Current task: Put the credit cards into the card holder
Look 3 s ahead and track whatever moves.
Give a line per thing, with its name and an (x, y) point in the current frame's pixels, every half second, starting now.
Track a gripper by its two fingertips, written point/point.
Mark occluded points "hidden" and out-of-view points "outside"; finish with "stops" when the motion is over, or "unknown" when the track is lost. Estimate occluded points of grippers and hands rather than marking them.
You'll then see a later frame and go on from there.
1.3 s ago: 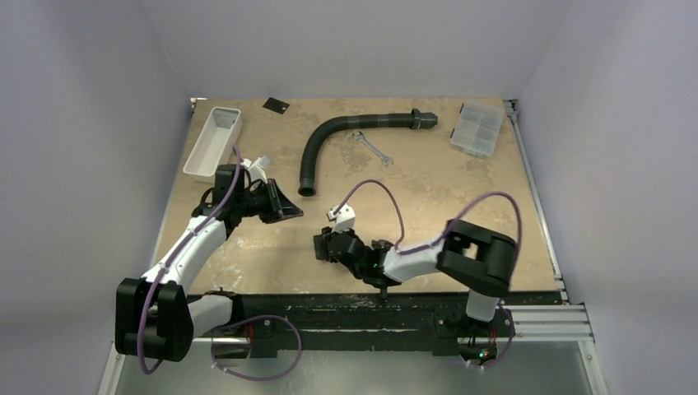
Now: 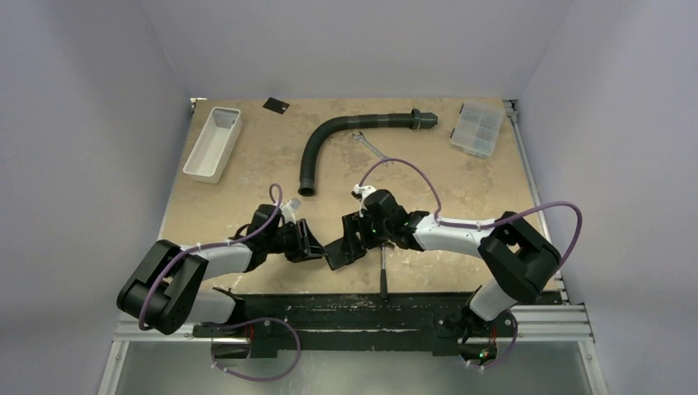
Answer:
black card holder: (342, 253) (344, 251) hidden hidden hidden (440, 229) (444, 230)
robot's left gripper: (321, 255)/(327, 252) (321, 245)/(325, 243) (290, 211)/(303, 206) (278, 221)/(293, 215) (276, 220)/(291, 215) (279, 220)/(294, 215) (283, 217)/(297, 213)
robot's right gripper: (343, 249)/(362, 241) (336, 247)/(358, 234) (322, 266)/(343, 246) (334, 239)/(347, 231) (371, 203)/(384, 200) (431, 221)/(450, 227) (409, 197)/(437, 202)

